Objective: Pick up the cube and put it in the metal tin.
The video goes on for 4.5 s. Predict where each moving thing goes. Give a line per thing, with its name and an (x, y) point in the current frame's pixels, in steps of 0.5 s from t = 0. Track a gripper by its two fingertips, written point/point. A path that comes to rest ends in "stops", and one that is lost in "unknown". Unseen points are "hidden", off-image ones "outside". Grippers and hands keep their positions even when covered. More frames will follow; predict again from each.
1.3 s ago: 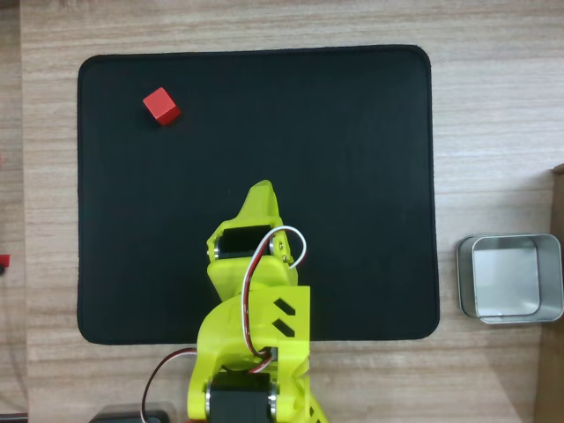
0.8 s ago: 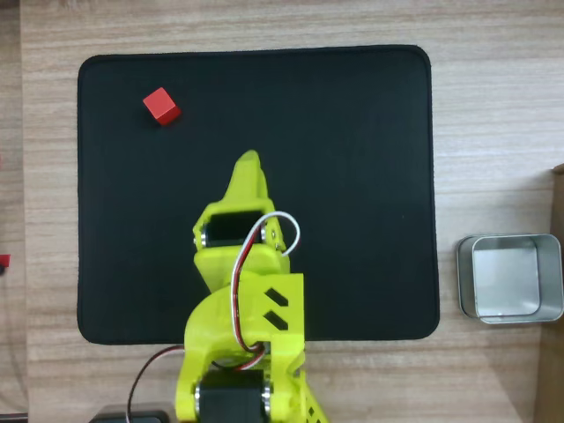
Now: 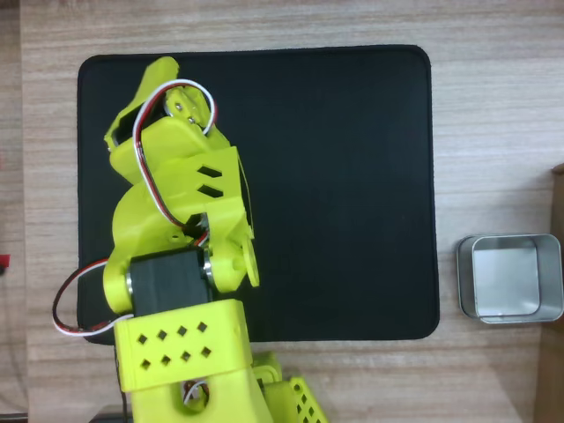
red cube: hidden hidden hidden hidden hidden hidden (423, 211) (486, 262) (490, 255) (488, 250)
square metal tin: (510, 278) (500, 274) (493, 271) stops
brown cardboard box: (554, 304) (548, 294) (544, 286) stops
gripper: (183, 76)/(174, 65) (168, 112)/(151, 92) (180, 114)/(156, 85) (168, 123)/(152, 108) (196, 73)/(186, 60) (318, 135)/(314, 120) (429, 225)/(430, 210) (511, 281)/(515, 267) (504, 243)/(509, 227) (402, 133)/(402, 133)

